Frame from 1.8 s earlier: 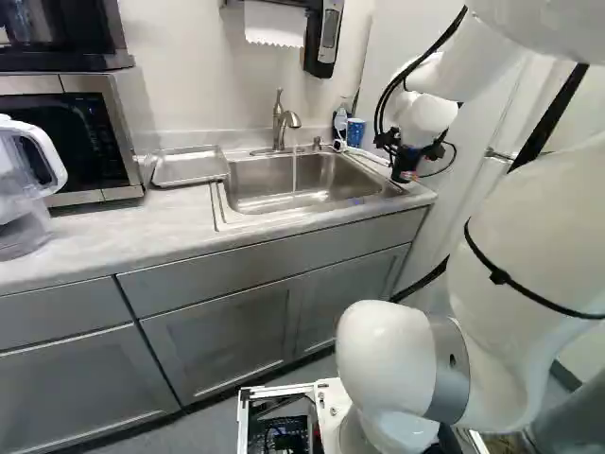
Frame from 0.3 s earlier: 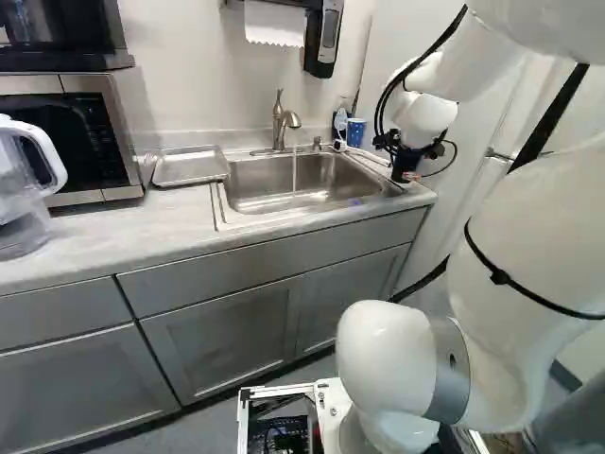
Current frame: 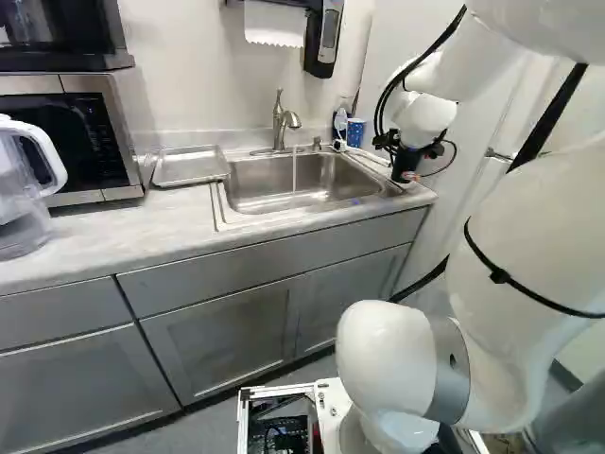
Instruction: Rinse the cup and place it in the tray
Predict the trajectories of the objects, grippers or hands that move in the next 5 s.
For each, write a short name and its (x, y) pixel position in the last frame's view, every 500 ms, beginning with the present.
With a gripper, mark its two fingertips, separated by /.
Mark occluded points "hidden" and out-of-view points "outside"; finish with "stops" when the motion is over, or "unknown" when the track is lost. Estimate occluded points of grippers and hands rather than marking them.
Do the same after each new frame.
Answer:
dark cup: (406, 164) (400, 162) (400, 162) (396, 153) (383, 139) (370, 136) (362, 138) (359, 147) (350, 152) (339, 156) (328, 160)
black robot gripper: (379, 142)/(432, 153) (387, 145)/(419, 153) (389, 146)/(417, 153) (385, 137)/(414, 145) (371, 122)/(400, 130) (357, 120)/(387, 126) (348, 123)/(379, 128) (345, 132)/(375, 137) (335, 137)/(366, 142) (324, 141)/(355, 145) (313, 146)/(344, 149)

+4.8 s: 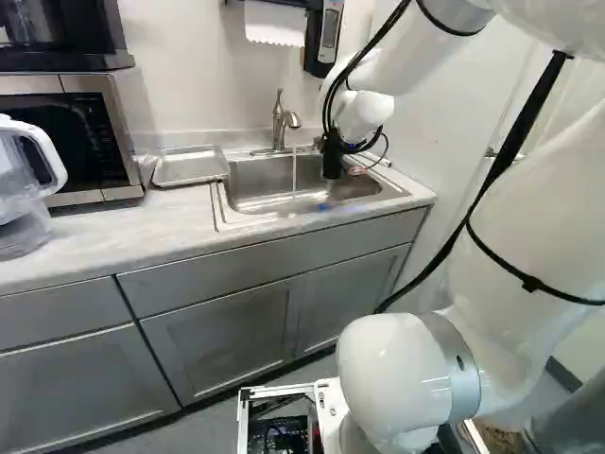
dark cup: (333, 158) (320, 163) (308, 168) (302, 169) stops
black robot gripper: (318, 144)/(349, 148) (305, 149)/(336, 152) (293, 154)/(324, 156) (288, 155)/(319, 157) (285, 154)/(317, 157) stops

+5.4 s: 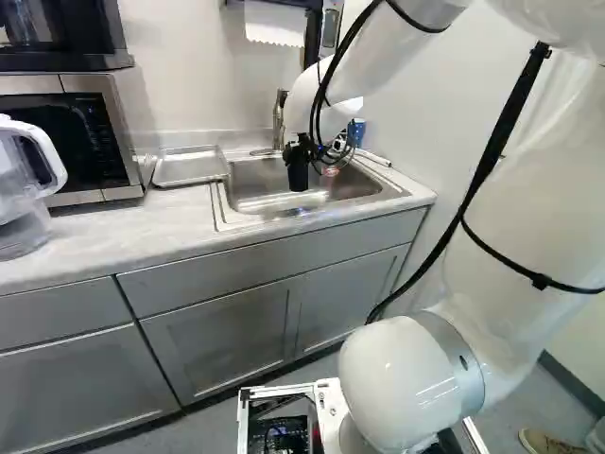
dark cup: (298, 168) (298, 168) (298, 168) (298, 168) (298, 168) (297, 168) (289, 168) (275, 167) (262, 159) (258, 147) (254, 136)
black robot gripper: (284, 155)/(315, 155) (284, 155)/(315, 155) (284, 155)/(315, 155) (284, 155)/(315, 155) (283, 155)/(315, 155) (283, 155)/(314, 155) (275, 155)/(306, 155) (260, 155)/(291, 152) (246, 147)/(278, 143) (242, 134)/(275, 131) (239, 121)/(271, 118)

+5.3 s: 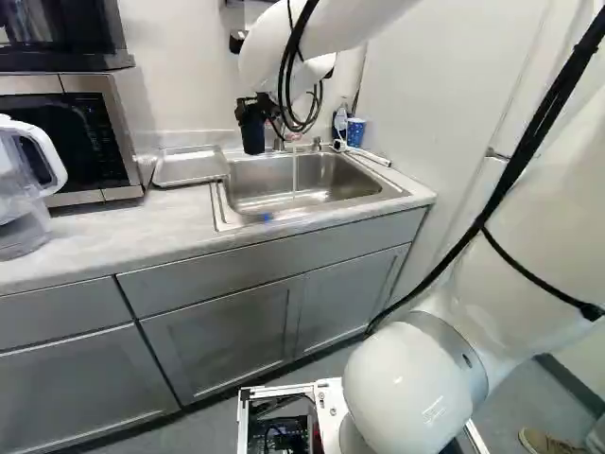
dark cup: (251, 129) (251, 120) (251, 119) (250, 119) (248, 119) (246, 119) (243, 117) (242, 115) (241, 113) stops
black robot gripper: (236, 113)/(269, 111) (236, 105)/(269, 102) (236, 102)/(269, 102) (237, 98)/(269, 106) (239, 96)/(268, 110) (241, 94)/(266, 114) (244, 92)/(263, 119) (248, 90)/(260, 123) (252, 91)/(257, 126) (257, 94)/(252, 128) (261, 96)/(249, 129)

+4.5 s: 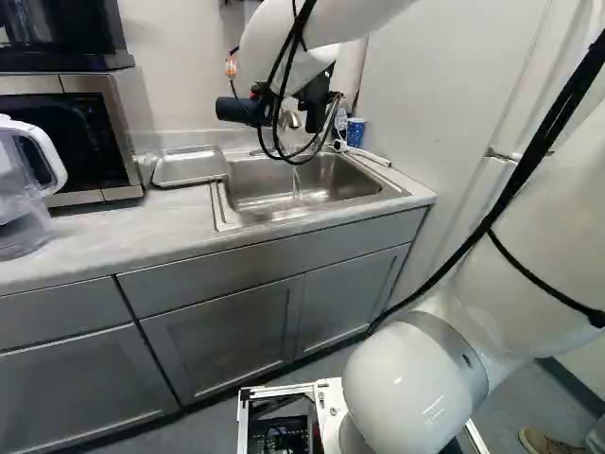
dark cup: (241, 111) (241, 110) (241, 110) (241, 111) (241, 112) (242, 114) (243, 116) (245, 118) (247, 119) stops
black robot gripper: (257, 94)/(252, 128) (261, 96)/(249, 129) (260, 95)/(250, 128) (258, 94)/(251, 128) (255, 92)/(255, 127) (251, 90)/(258, 124) (246, 91)/(262, 121) (242, 93)/(266, 116) (239, 96)/(268, 112) (237, 98)/(269, 107) (236, 101)/(269, 104)

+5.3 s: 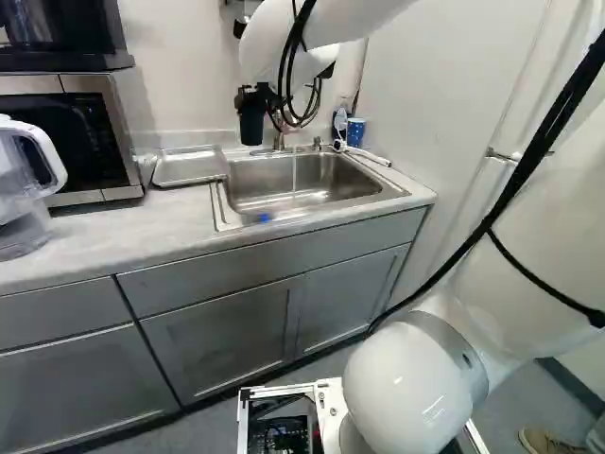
dark cup: (251, 119) (246, 118) (229, 118) (211, 118) (199, 124) (200, 136) (201, 146) stops
black robot gripper: (236, 103)/(269, 102) (230, 103)/(264, 100) (212, 103)/(247, 100) (193, 104)/(229, 100) (181, 112)/(216, 107) (182, 124)/(218, 119) (181, 134)/(222, 128) (177, 138)/(230, 132) (174, 133)/(234, 126) (173, 119)/(236, 113) (173, 106)/(238, 100)

